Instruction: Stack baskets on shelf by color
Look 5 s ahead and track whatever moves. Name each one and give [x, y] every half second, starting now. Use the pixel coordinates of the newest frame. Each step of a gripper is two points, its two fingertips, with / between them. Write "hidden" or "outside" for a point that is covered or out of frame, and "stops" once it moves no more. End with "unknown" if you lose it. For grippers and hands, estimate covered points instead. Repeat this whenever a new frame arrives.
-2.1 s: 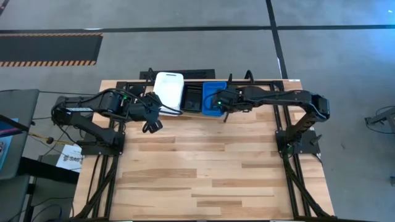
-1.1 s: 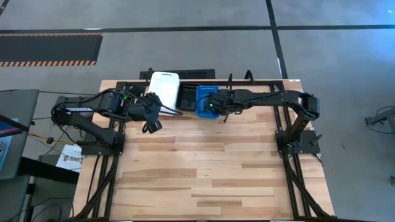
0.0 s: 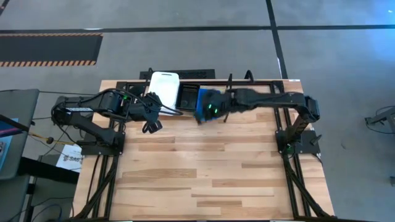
robot's left gripper: [158, 103]/[160, 108] [158, 103]/[160, 108] [158, 103]/[160, 108] [157, 104]/[160, 108] [157, 103]/[160, 108] [143, 100]/[147, 104] [129, 129]/[129, 129] [134, 126]/[134, 126] [130, 113]/[130, 113] [134, 105]/[134, 105] [138, 99]/[138, 99]
robot's right gripper: [202, 113]/[205, 111] [201, 132]/[201, 132] [206, 122]/[206, 122] [207, 116]/[207, 116] [204, 120]/[204, 120] [208, 119]/[208, 119] [232, 112]/[232, 112] [238, 107]/[238, 107] [240, 114]/[240, 114] [238, 118]/[238, 118] [238, 123]/[238, 123]

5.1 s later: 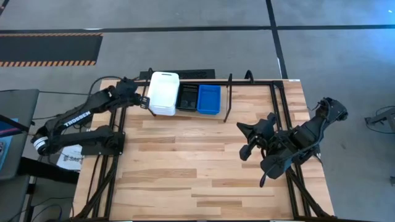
blue plastic basket: [209, 99] [212, 99] [217, 99] [220, 99] stops
black plastic basket: [187, 97] [190, 97] [195, 98] [199, 98] stops
stack of white baskets: [164, 93] [166, 93] [171, 94] [175, 95] stops
wooden shelf with black metal frame: [187, 100] [190, 100] [196, 100] [200, 99] stops
robot's left gripper: [141, 97]/[141, 97] [151, 100]/[151, 100] [156, 103]/[156, 103] [160, 103]/[160, 103] [152, 110]/[152, 110] [151, 128]/[151, 128] [148, 131]/[148, 131] [150, 132]/[150, 132] [150, 129]/[150, 129] [150, 125]/[150, 125] [150, 125]/[150, 125]
robot's right gripper: [238, 123]/[238, 123] [238, 122]/[239, 122] [239, 122]/[239, 122] [240, 127]/[240, 127] [254, 118]/[254, 118] [270, 128]/[270, 128] [266, 123]/[266, 123] [264, 118]/[264, 118] [268, 108]/[268, 108] [270, 104]/[270, 104] [268, 111]/[268, 110]

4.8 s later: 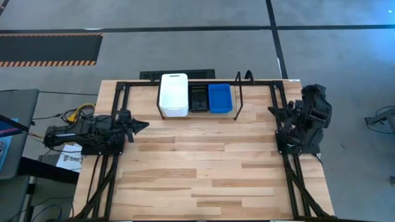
robot's left gripper: [150, 124]/[150, 124] [150, 128]/[150, 128] [150, 126]/[150, 126] [150, 126]/[150, 126] [150, 126]/[150, 126] [150, 126]/[150, 126] [150, 126]/[150, 126] [150, 126]/[150, 126] [150, 127]/[150, 127] [154, 136]/[154, 136] [155, 133]/[155, 133]
robot's right gripper: [269, 107]/[269, 107] [270, 107]/[270, 107] [269, 111]/[269, 111] [269, 110]/[269, 110] [276, 94]/[276, 94] [281, 88]/[281, 88] [281, 87]/[281, 87] [277, 91]/[277, 91] stops

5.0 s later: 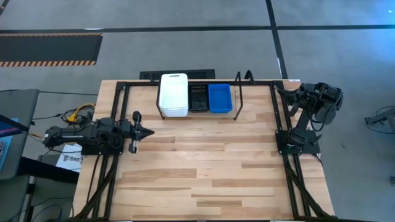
robot's right gripper: [278, 90]/[278, 90] [277, 91]/[277, 91] [278, 89]/[278, 89] [283, 85]/[283, 85] [287, 95]/[287, 95] [290, 100]/[290, 100] [293, 103]/[293, 103] [293, 111]/[293, 111] [294, 125]/[294, 125] [290, 125]/[290, 125] [276, 126]/[276, 126]

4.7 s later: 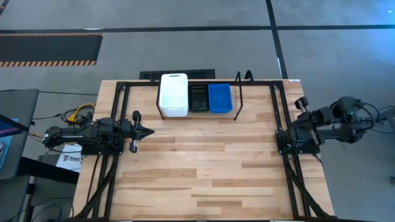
robot's right gripper: [288, 125]/[288, 125] [272, 126]/[272, 126] [261, 129]/[261, 129] [251, 129]/[251, 128] [246, 125]/[246, 125] [244, 123]/[244, 122] [245, 123]/[245, 123] stops

